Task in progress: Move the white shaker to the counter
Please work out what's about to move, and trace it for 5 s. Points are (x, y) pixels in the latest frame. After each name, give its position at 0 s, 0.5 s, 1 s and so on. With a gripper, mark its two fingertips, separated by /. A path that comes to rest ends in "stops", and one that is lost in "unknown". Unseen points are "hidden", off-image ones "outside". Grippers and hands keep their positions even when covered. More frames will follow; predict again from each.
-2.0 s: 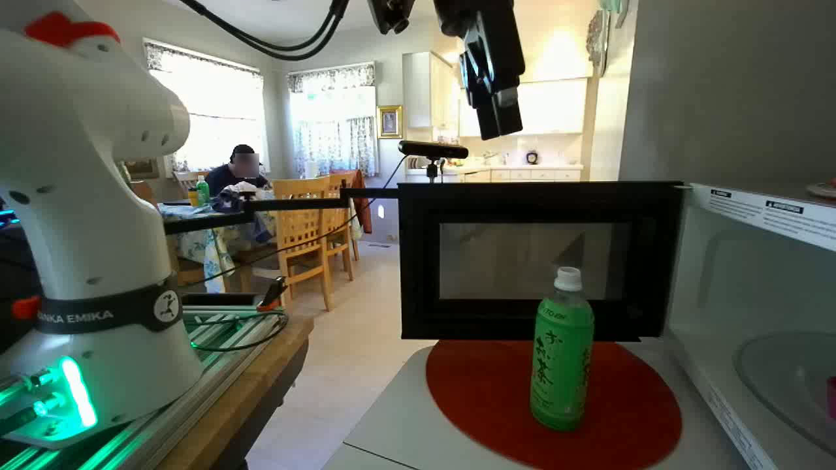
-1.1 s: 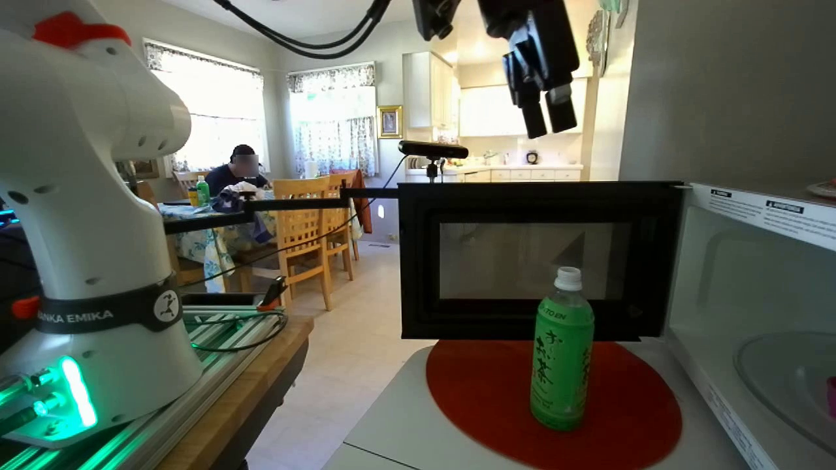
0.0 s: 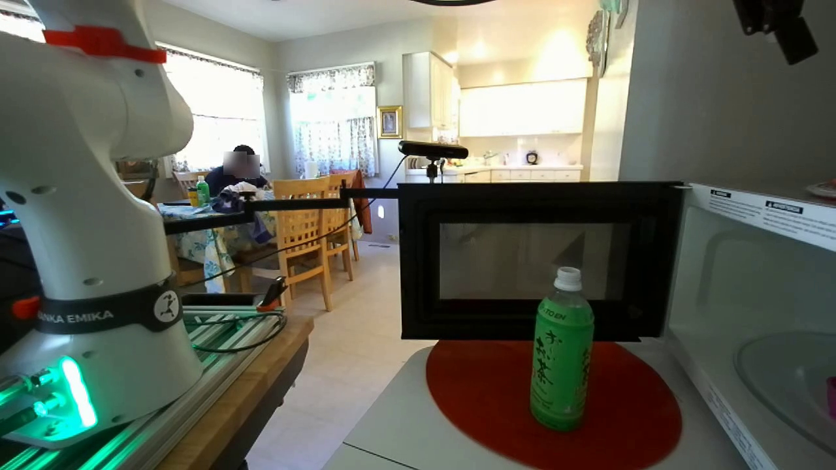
gripper: outside/(809, 58) outside outside outside outside outside outside outside outside outside outside

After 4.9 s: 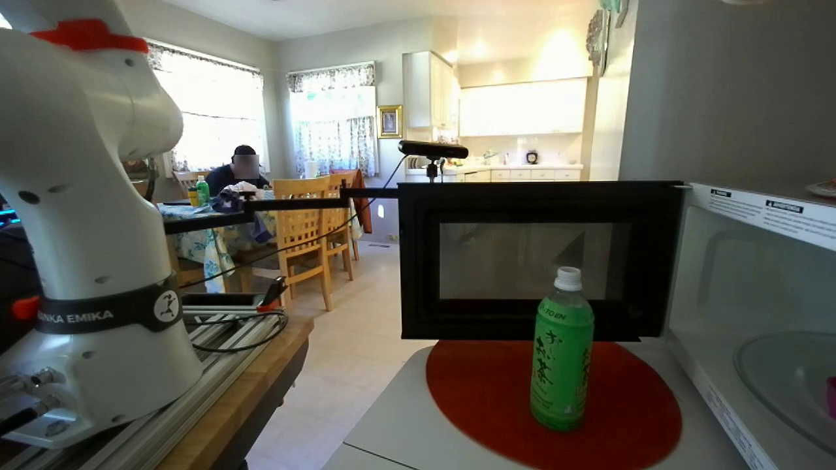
dish brush with white bristles and dark cap: (755, 0) (679, 30) (649, 145) (615, 235) (581, 326) (556, 407) (567, 452) hidden hidden hidden (580, 469)
gripper: outside outside/(695, 12) (664, 96)/(672, 119) (586, 223)/(614, 219) (553, 300)/(593, 281) (532, 392)/(576, 362) outside/(584, 434) outside outside outside outside

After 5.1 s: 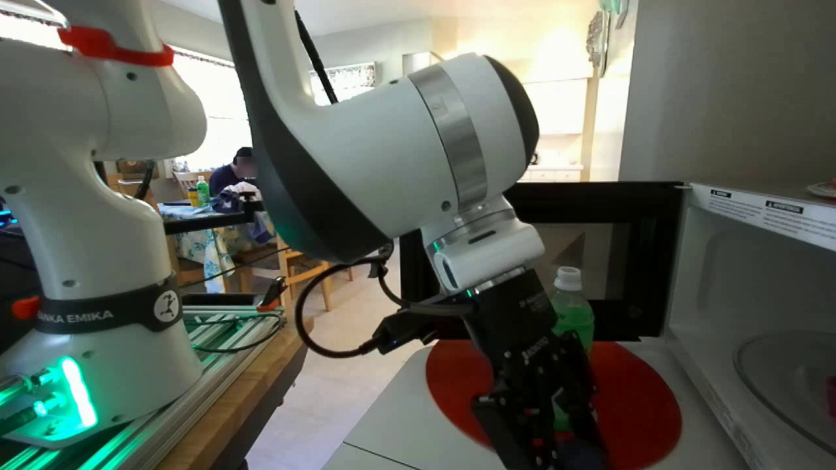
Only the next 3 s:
dish brush with white bristles and dark cap: (580, 469) (534, 469) (517, 469) stops
gripper: outside/(597, 462) outside/(545, 449) outside/(534, 451) (527, 454)/(550, 395) (460, 462)/(495, 407) (485, 419)/(512, 374) (523, 321)/(542, 298)

